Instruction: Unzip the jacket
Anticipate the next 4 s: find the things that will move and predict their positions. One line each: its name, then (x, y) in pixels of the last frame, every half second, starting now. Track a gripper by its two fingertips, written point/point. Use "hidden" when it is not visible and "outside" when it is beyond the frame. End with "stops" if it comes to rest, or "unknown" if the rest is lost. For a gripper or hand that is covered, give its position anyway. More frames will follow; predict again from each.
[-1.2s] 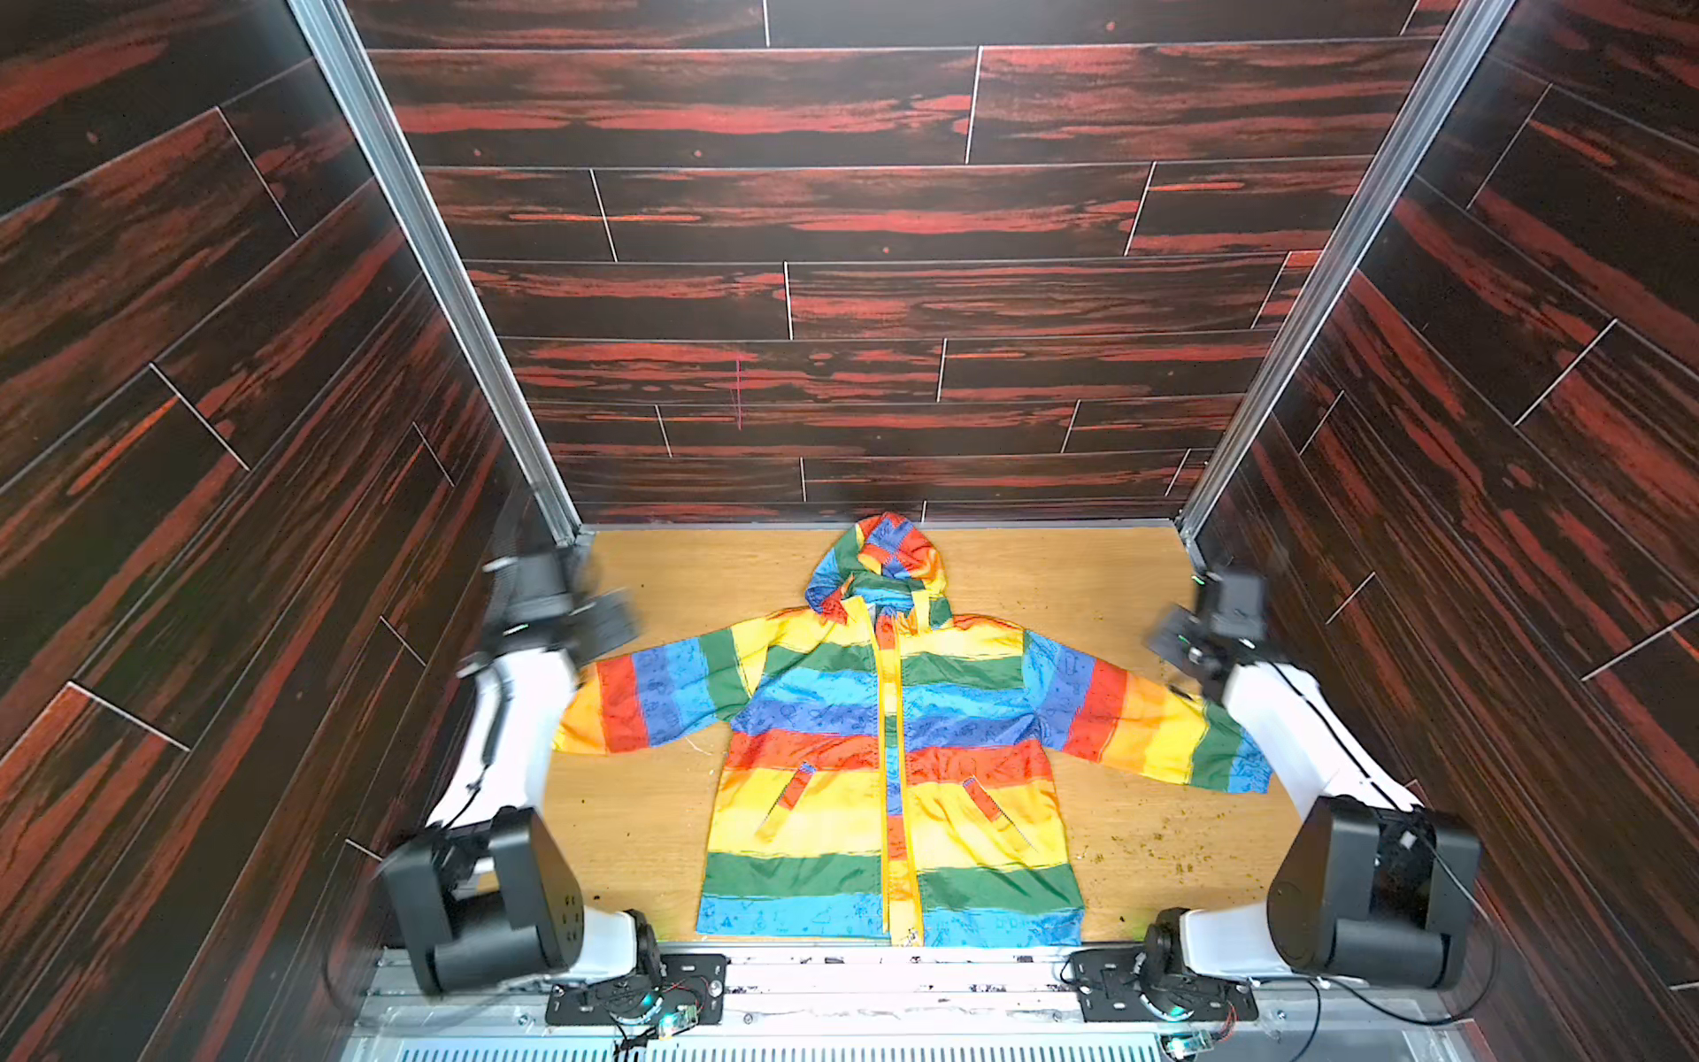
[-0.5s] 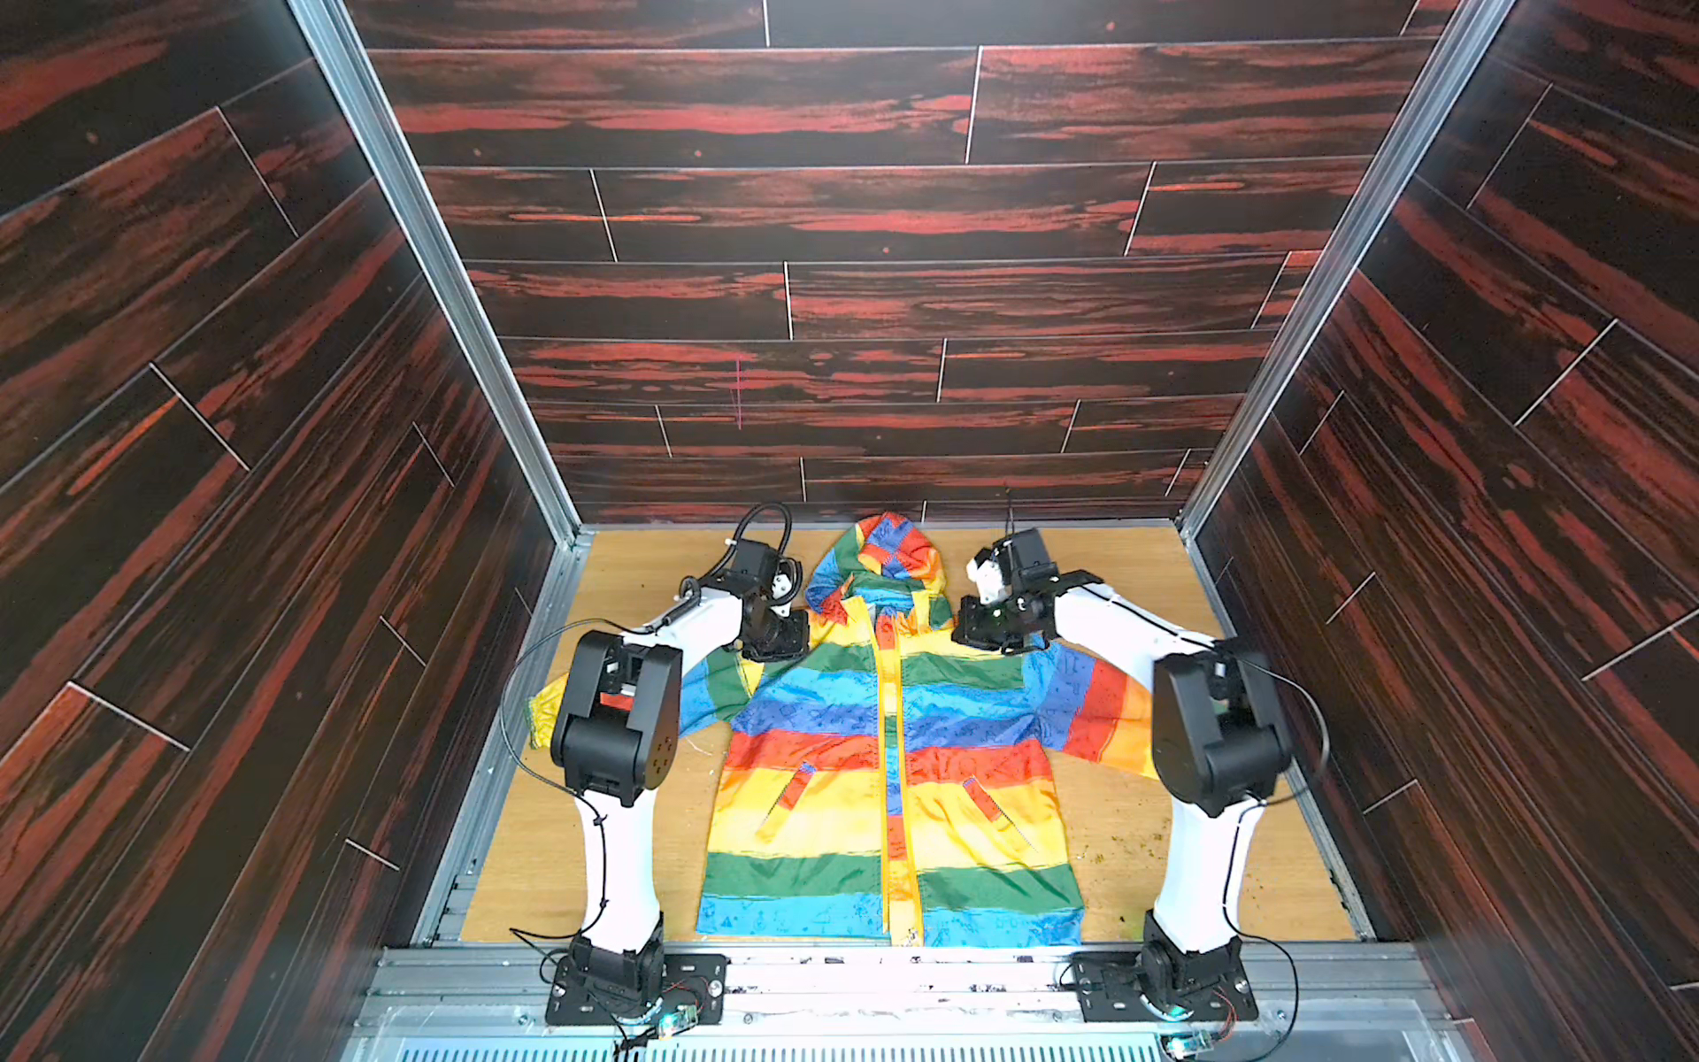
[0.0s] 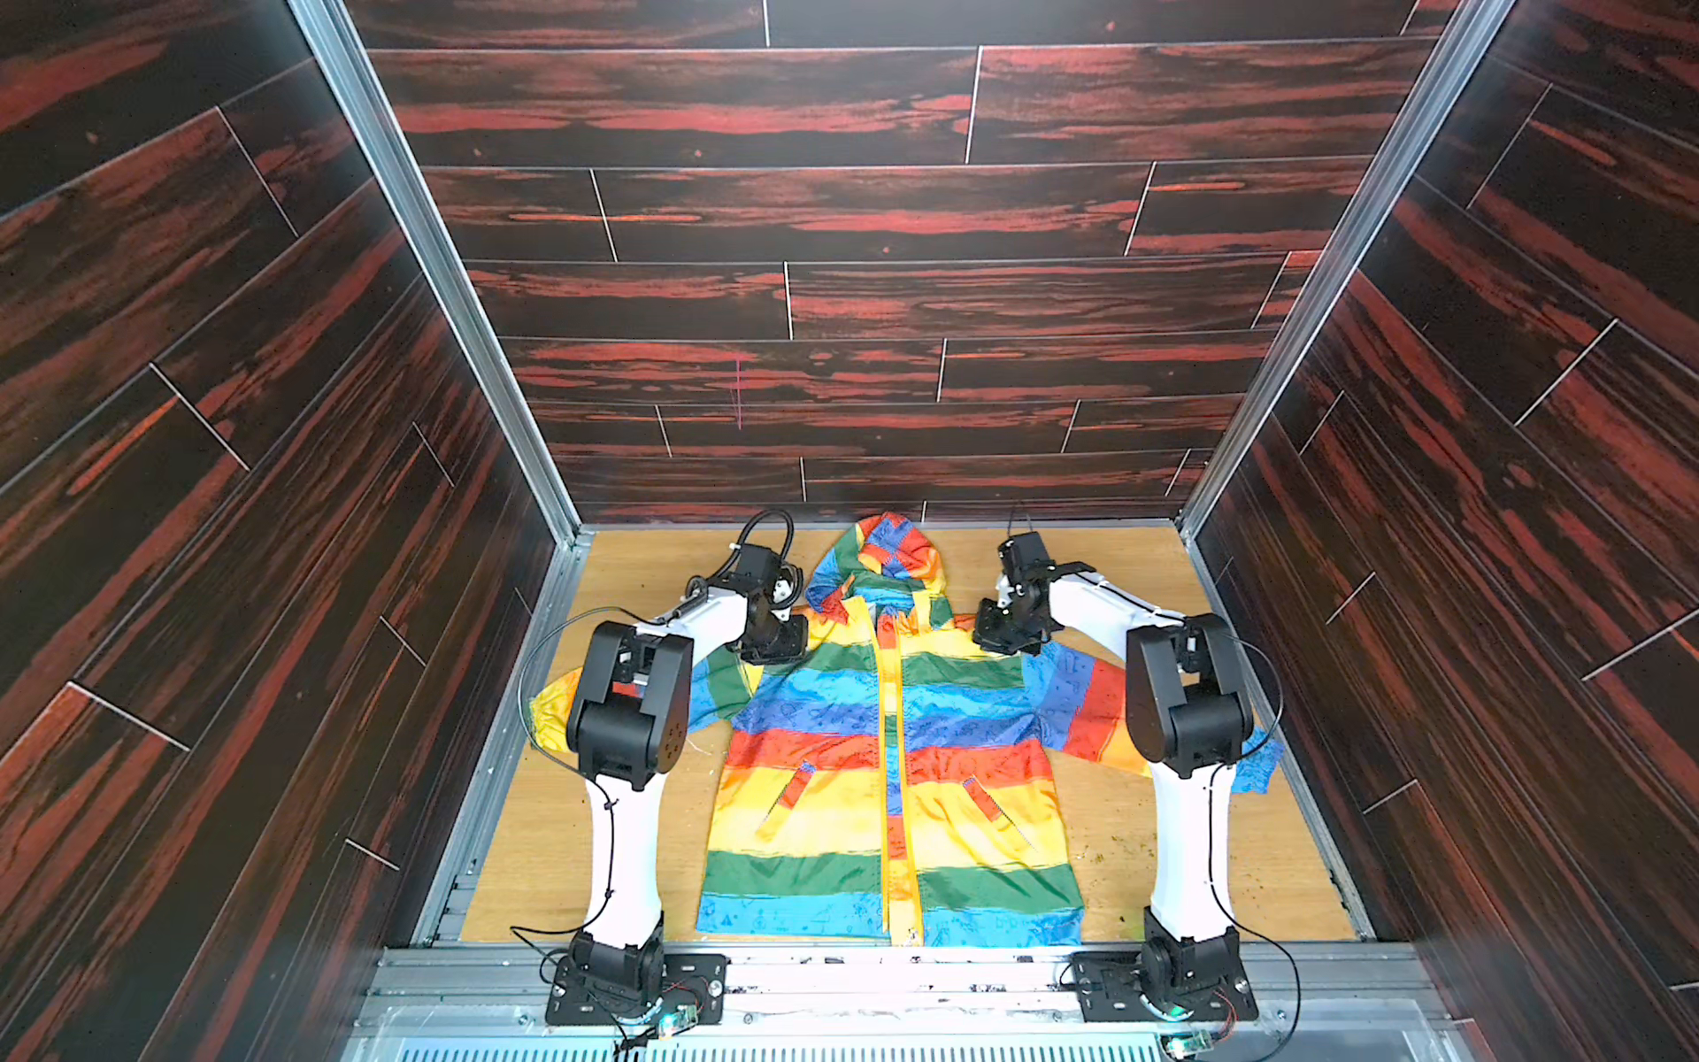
robot's left gripper: (798, 656)/(801, 656) (798, 635)/(818, 635) (688, 565)/(754, 564) (585, 706)/(653, 692) (612, 675)/(678, 661) stops
robot's right gripper: (985, 646)/(985, 646) (993, 627)/(999, 629) (1036, 549)/(1096, 562) (1109, 633)/(1177, 641) (1129, 637)/(1195, 649) (1102, 648)/(1165, 653) (1153, 646)/(1222, 666) (1102, 652)/(1162, 659) (1099, 649)/(1160, 654)

